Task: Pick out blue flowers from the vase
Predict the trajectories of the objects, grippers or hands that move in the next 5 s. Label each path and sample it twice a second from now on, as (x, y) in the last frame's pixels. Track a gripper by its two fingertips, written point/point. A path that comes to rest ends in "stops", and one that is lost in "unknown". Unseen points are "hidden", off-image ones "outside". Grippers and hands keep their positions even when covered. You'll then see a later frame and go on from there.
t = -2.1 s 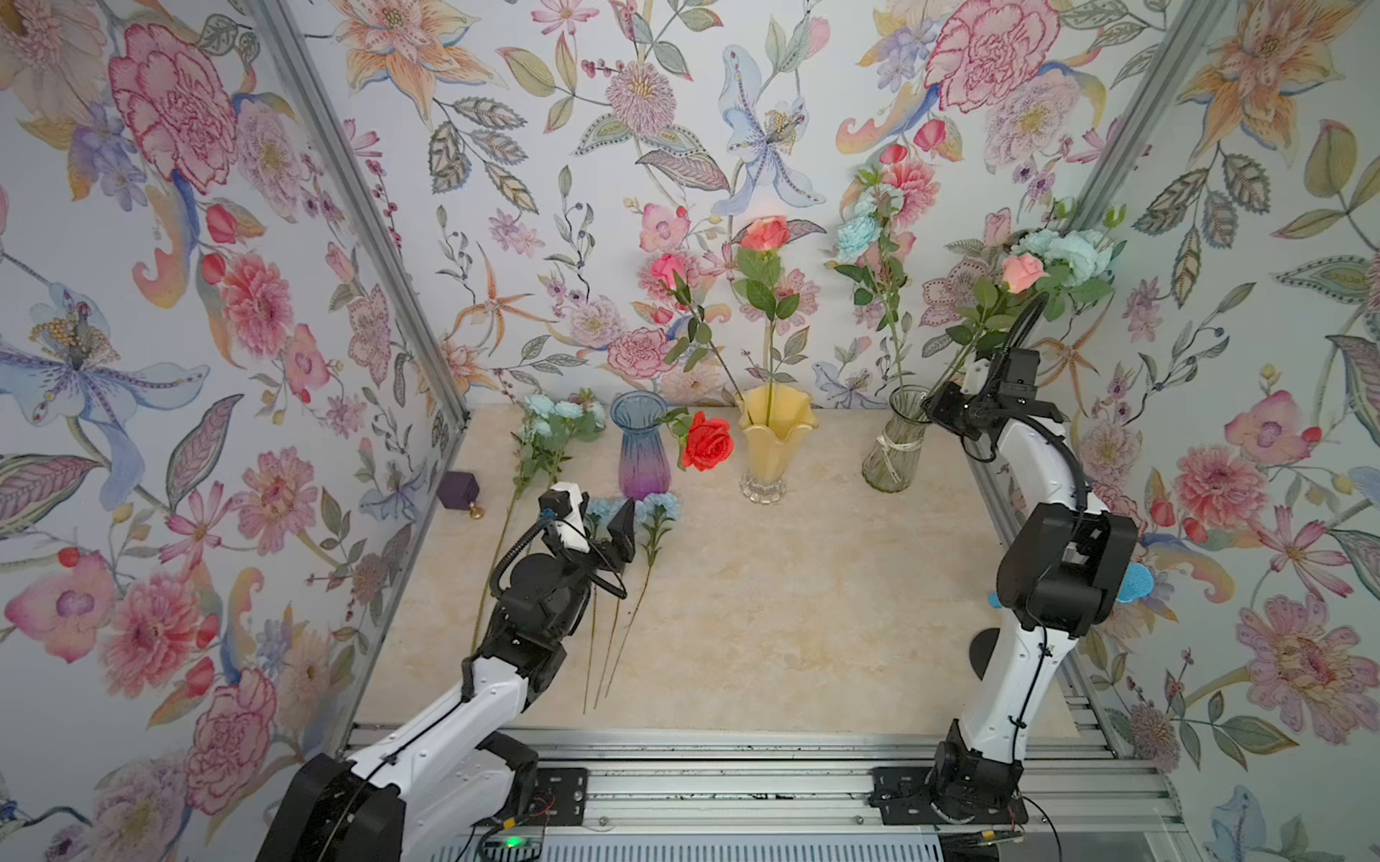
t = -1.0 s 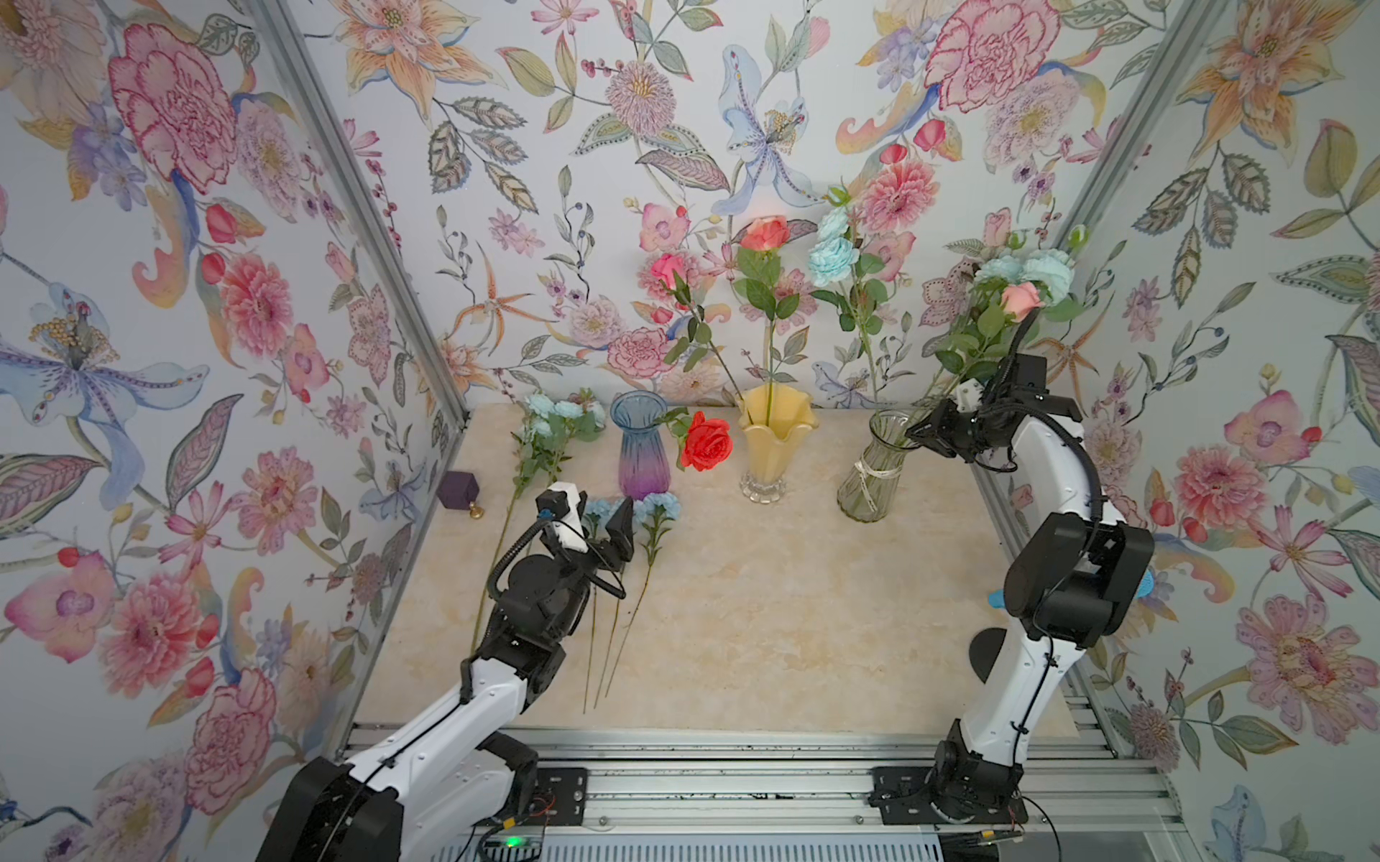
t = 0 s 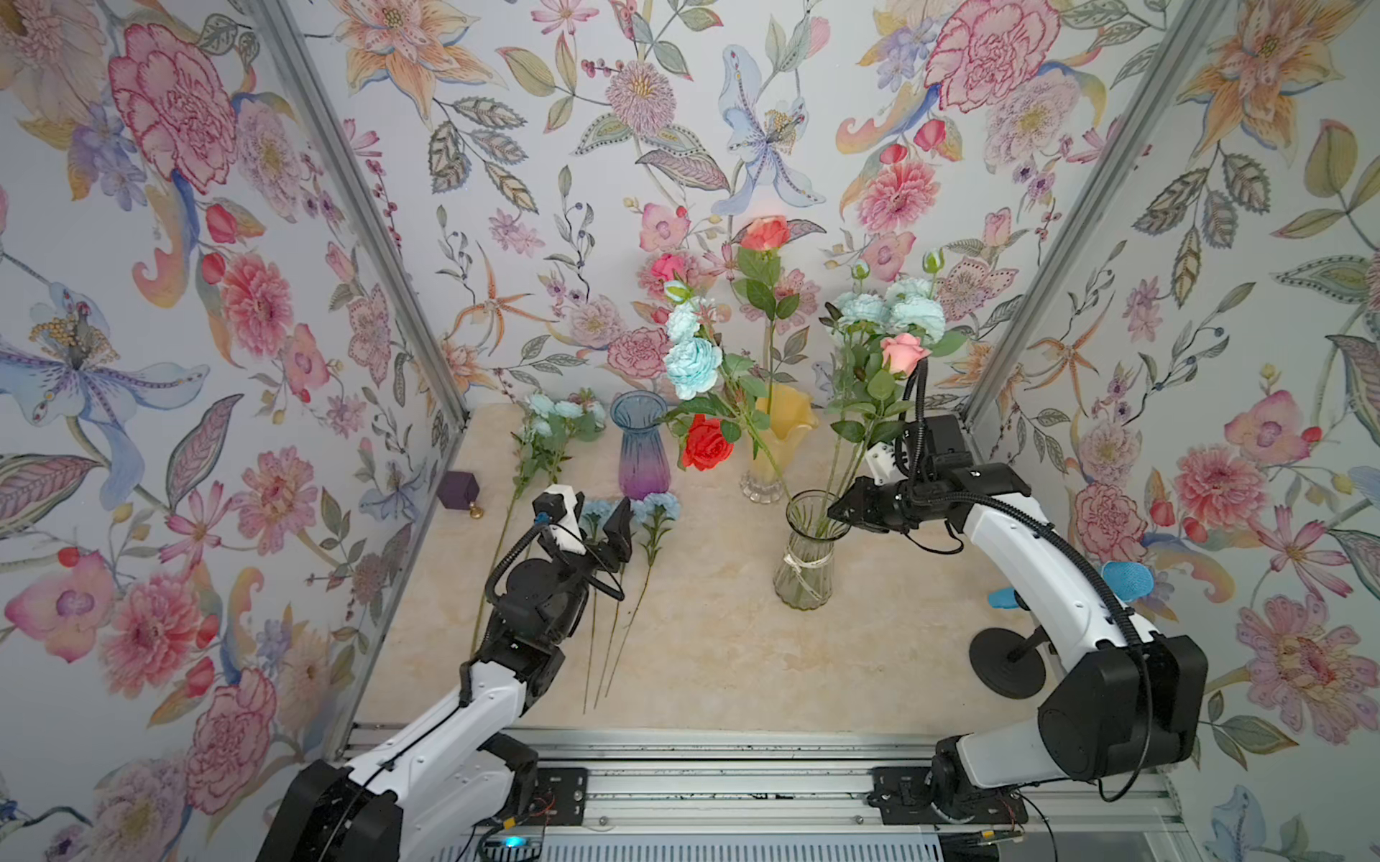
clear glass vase: (811, 550) (772, 556) (765, 554) (774, 553) (780, 552) (774, 553) (764, 558) (765, 561) (765, 558) stops
pale blue flower with green bud: (729, 399) (677, 429) (651, 420) (696, 397) (728, 379) (720, 378) (738, 371) (722, 382) (714, 385) (720, 373) (722, 371)
pale blue peony with blue bud: (852, 388) (774, 388) (770, 386) (778, 383) (784, 383) (781, 387) (783, 384) (766, 384) (757, 379) (761, 369) (761, 369)
pale blue flower stem: (888, 381) (834, 381) (826, 381) (828, 379) (827, 377) (817, 378) (829, 383) (787, 382) (758, 379) stops
light pink rose: (867, 418) (819, 431) (809, 427) (825, 424) (837, 422) (832, 420) (828, 430) (811, 432) (800, 430) stops
coral rose: (765, 306) (765, 306) (765, 306) (769, 306) (774, 306) (786, 309) (803, 310) (799, 310) (792, 310) stops
robot's left gripper: (584, 495)/(628, 500) (585, 497)/(629, 502) (585, 496)/(629, 501) (589, 497)/(632, 503) (596, 498)/(639, 505) (619, 501)/(661, 511) (623, 500)/(666, 511) (624, 500)/(666, 511) (623, 500)/(666, 511) (627, 501)/(670, 514) (637, 396)/(685, 406)
robot's right gripper: (829, 513)/(834, 514) (788, 521)/(793, 521) (783, 493)/(800, 491) (785, 504)/(798, 503) (831, 502)/(850, 504) (800, 505)/(814, 507) (784, 519)/(795, 519) (787, 529)/(791, 528) (786, 508)/(791, 508) (787, 495)/(803, 494) (828, 440)/(844, 433)

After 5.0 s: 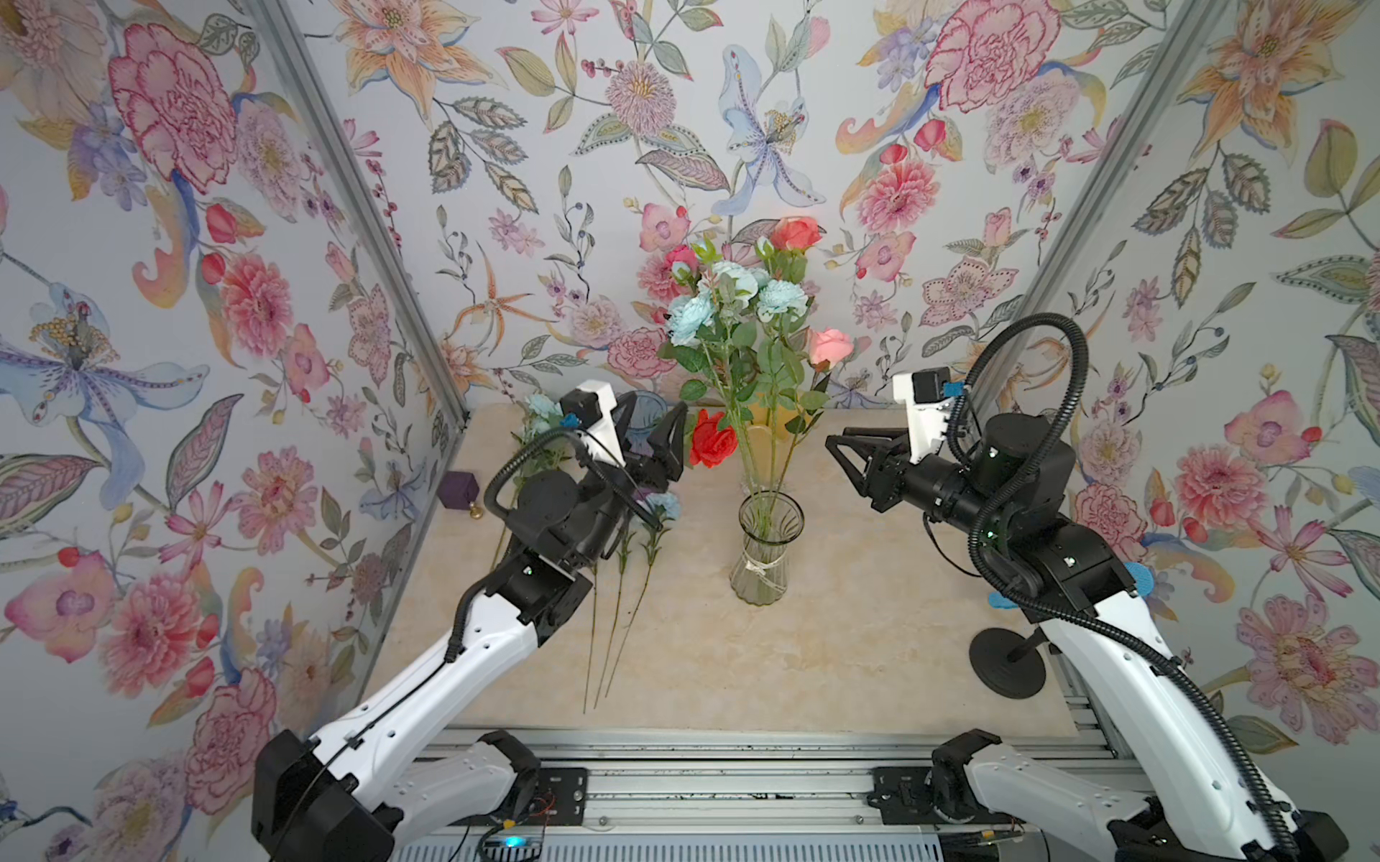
pale blue flower with green bud: (722, 371) (722, 371) (722, 371) (722, 371) (722, 371) (722, 371) (722, 371) (748, 360) (750, 302) (774, 267) (798, 233)
robot's left gripper: (637, 396)/(685, 406) (701, 375)/(736, 387) (715, 397)/(747, 408) (716, 415)/(750, 426) (722, 432)/(760, 443) (743, 427)/(759, 433) (743, 435)/(759, 442) (758, 442)/(761, 443) (767, 398)/(770, 400) (780, 275)/(784, 278) (803, 375)/(806, 378)

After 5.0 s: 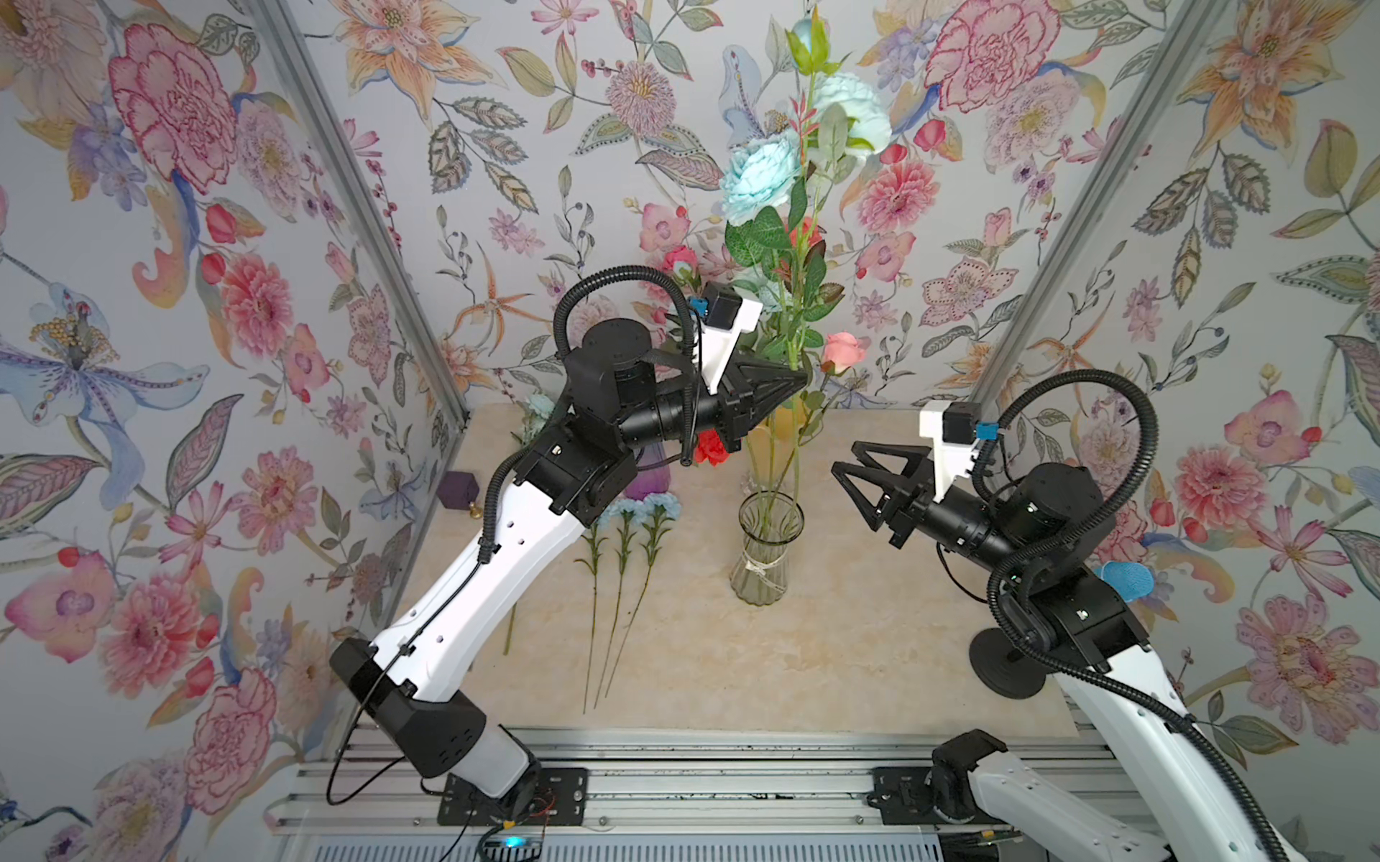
pale blue flower with green bud: (798, 233) (776, 220) (797, 238) (812, 253) (813, 253) (814, 249) (855, 254) (940, 317) (931, 407) (867, 469) (842, 496)
robot's left gripper: (803, 375)/(806, 378) (796, 381)/(798, 385) (810, 383)/(811, 386) (812, 395)/(814, 398) (805, 391)/(807, 394) (806, 392)/(807, 395) (793, 377)/(804, 400) (732, 343)/(768, 369) (681, 342)/(726, 364) stops
robot's right gripper: (835, 465)/(853, 447) (812, 475)/(826, 454) (796, 477)/(810, 457) (780, 454)/(799, 434) (787, 443)/(807, 425) (788, 433)/(793, 428) (800, 426)/(802, 425) (935, 425)/(937, 425) (899, 476)/(900, 476) (857, 519)/(859, 519) (839, 531)/(840, 531)

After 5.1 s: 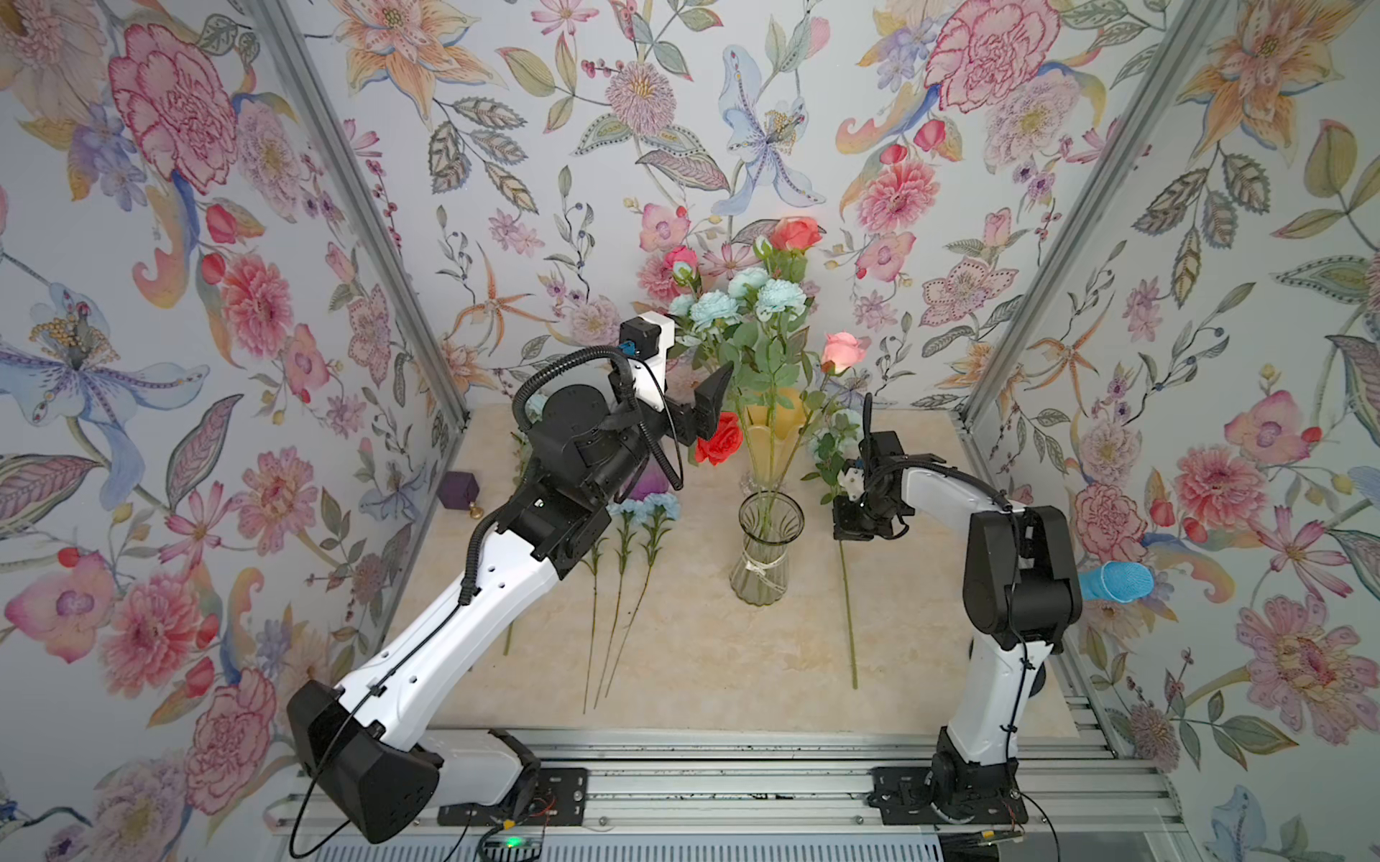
pale blue peony with blue bud: (761, 369) (761, 369) (761, 369) (761, 369) (761, 369) (761, 369) (761, 369) (758, 365) (754, 360) (742, 332) (724, 289)
pale blue flower stem: (755, 373) (755, 373) (755, 373) (755, 373) (755, 373) (755, 373) (755, 373) (763, 371) (774, 369) (801, 380) (840, 399)
light pink rose: (806, 422) (806, 422) (806, 422) (806, 422) (806, 422) (806, 422) (806, 422) (808, 422) (810, 422) (820, 435) (836, 457)
robot's left gripper: (673, 338)/(729, 364) (674, 338)/(729, 364) (693, 344)/(738, 365) (727, 381)/(755, 392) (720, 385)/(752, 395) (707, 395)/(741, 403) (724, 408)/(756, 418) (735, 412)/(754, 419) (743, 414)/(752, 417) (748, 406)/(751, 407) (741, 367)/(745, 369)
robot's right gripper: (836, 536)/(837, 536) (830, 548)/(832, 548) (832, 516)/(851, 517) (847, 471)/(875, 471) (850, 463)/(885, 462) stops

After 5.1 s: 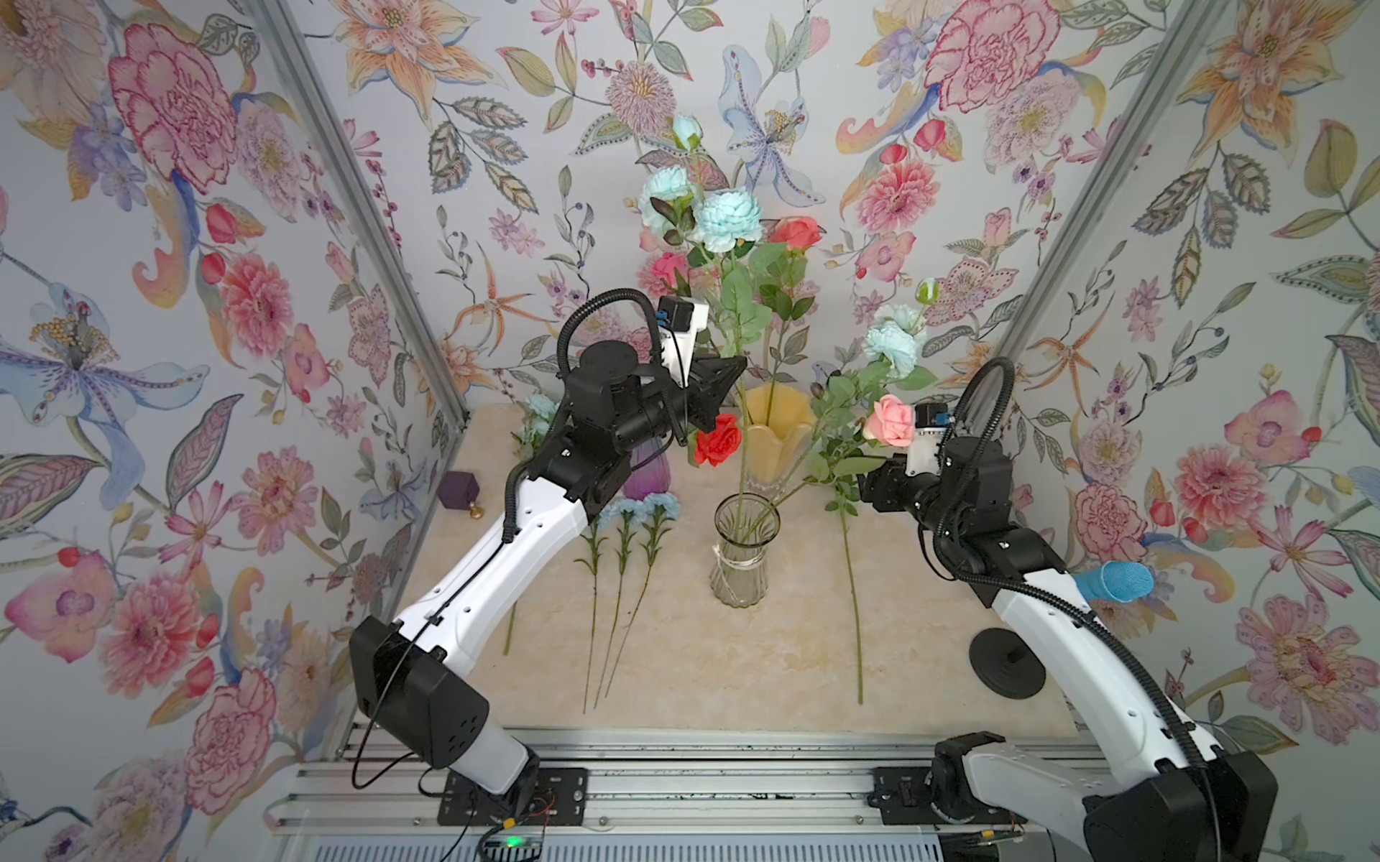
pale blue peony with blue bud: (720, 280) (714, 129) (742, 184) (771, 239) (770, 254) (794, 278) (817, 317) (825, 328) stops
robot's left gripper: (741, 358)/(745, 360) (748, 247)/(752, 250) (781, 297)/(784, 300) (800, 375)/(802, 379) (795, 390)/(796, 394) (806, 392)/(807, 396) (813, 409)/(815, 411) (812, 418)/(814, 421) stops
robot's right gripper: (855, 458)/(892, 458) (873, 460)/(914, 459) (893, 466)/(934, 464) (908, 475)/(937, 456) (833, 501)/(847, 472) (813, 494)/(836, 460) (815, 473)/(845, 448) (799, 473)/(827, 452) (805, 463)/(827, 448) (802, 457)/(811, 450) (797, 458)/(799, 457)

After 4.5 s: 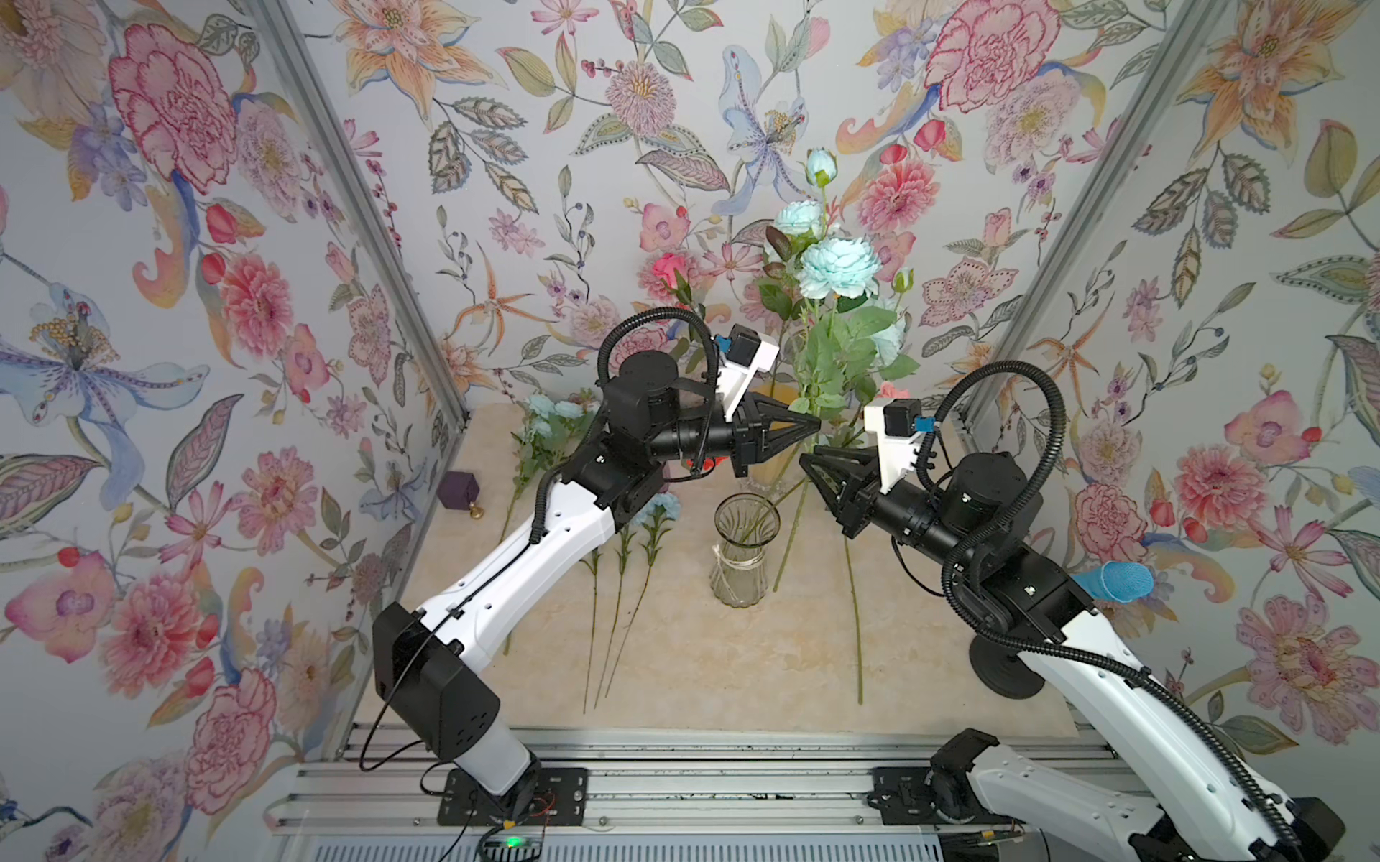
pale blue peony with blue bud: (828, 325) (828, 325) (832, 325) (899, 315) (979, 349) (958, 431) (925, 488) (903, 511) (892, 514) stops
robot's left gripper: (818, 421)/(819, 424) (818, 421)/(819, 424) (814, 406)/(827, 433) (767, 375)/(800, 414) (708, 363)/(754, 394) (702, 359)/(748, 388) stops
robot's right gripper: (802, 457)/(811, 450) (797, 458)/(799, 457) (802, 457)/(804, 456) (856, 452)/(859, 451) (927, 457)/(929, 457) (937, 484)/(939, 484) (911, 528)/(914, 528) (894, 540)/(896, 540) (880, 532)/(883, 532) (875, 533)/(879, 534) (885, 512)/(899, 515)

